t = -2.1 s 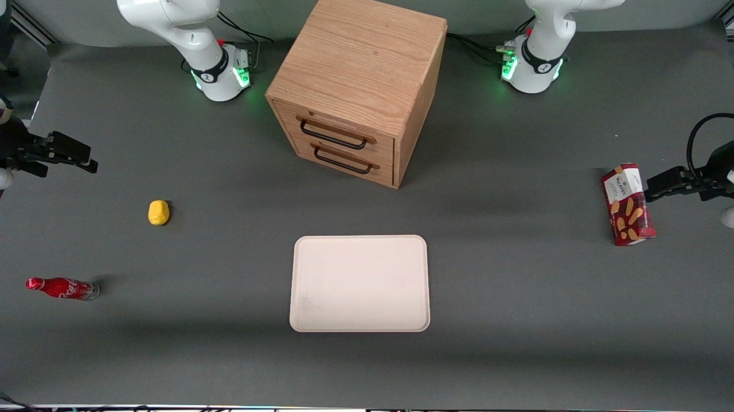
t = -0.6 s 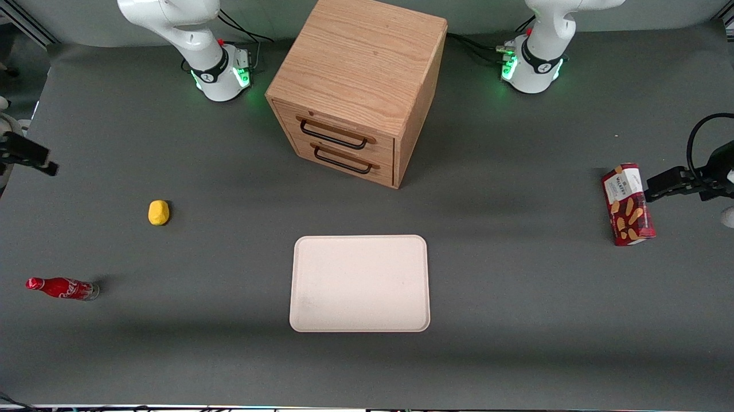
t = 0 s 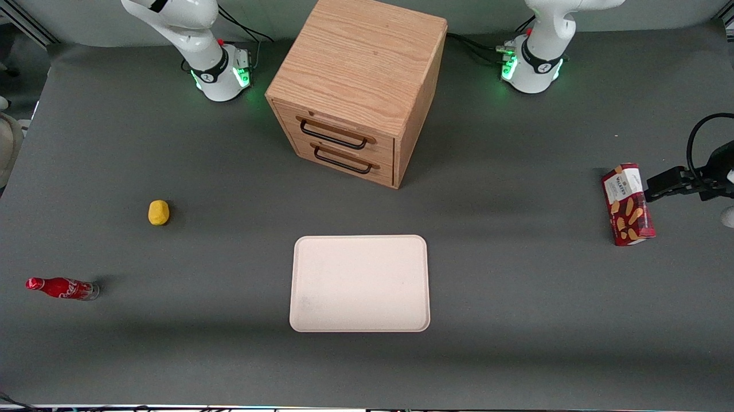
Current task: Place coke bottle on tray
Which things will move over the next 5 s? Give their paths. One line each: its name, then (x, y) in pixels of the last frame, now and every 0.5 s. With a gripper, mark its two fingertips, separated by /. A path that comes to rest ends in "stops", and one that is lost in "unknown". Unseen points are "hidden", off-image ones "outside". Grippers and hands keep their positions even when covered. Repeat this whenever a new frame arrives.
red coke bottle: (65, 288) (65, 288) (65, 288) (65, 288) (65, 288) (65, 288) (65, 288) (63, 286) (55, 279) (37, 260) (6, 219)
gripper: outside outside outside outside/(13, 265) outside/(37, 280) (14, 294)/(49, 282) (17, 294)/(51, 283) (32, 291)/(45, 287) (28, 289)/(40, 286) outside/(11, 262) outside

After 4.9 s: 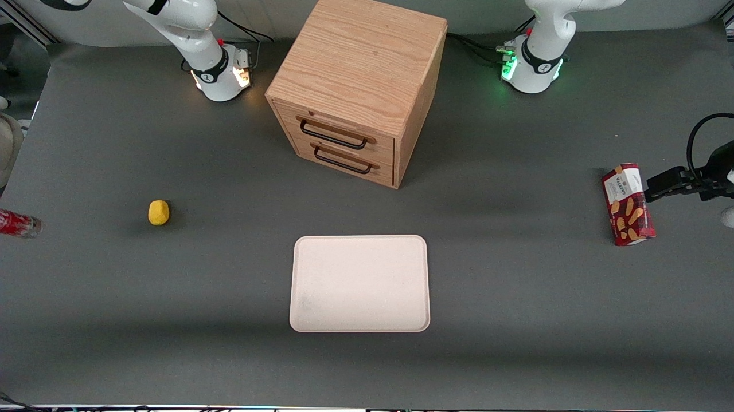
red coke bottle: (7, 222) (1, 204) (52, 207) (160, 205) (253, 210) (282, 234) (299, 267) (304, 286) stops
gripper: outside outside outside/(15, 199) (123, 197)/(139, 195) (224, 200)/(239, 201) (256, 226)/(270, 229) (275, 261)/(288, 264) (285, 283)/(296, 286) (286, 288)/(298, 291) (274, 285)/(305, 294) (234, 226)/(274, 237)

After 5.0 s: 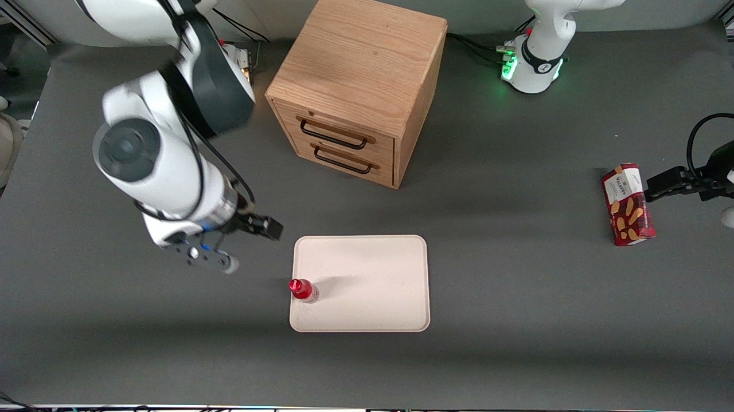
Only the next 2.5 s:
gripper: (235, 228)/(275, 239) (177, 162)/(222, 173) (77, 171)/(123, 172) (51, 175)/(94, 172) (44, 182)/(87, 178) (46, 182)/(89, 179)

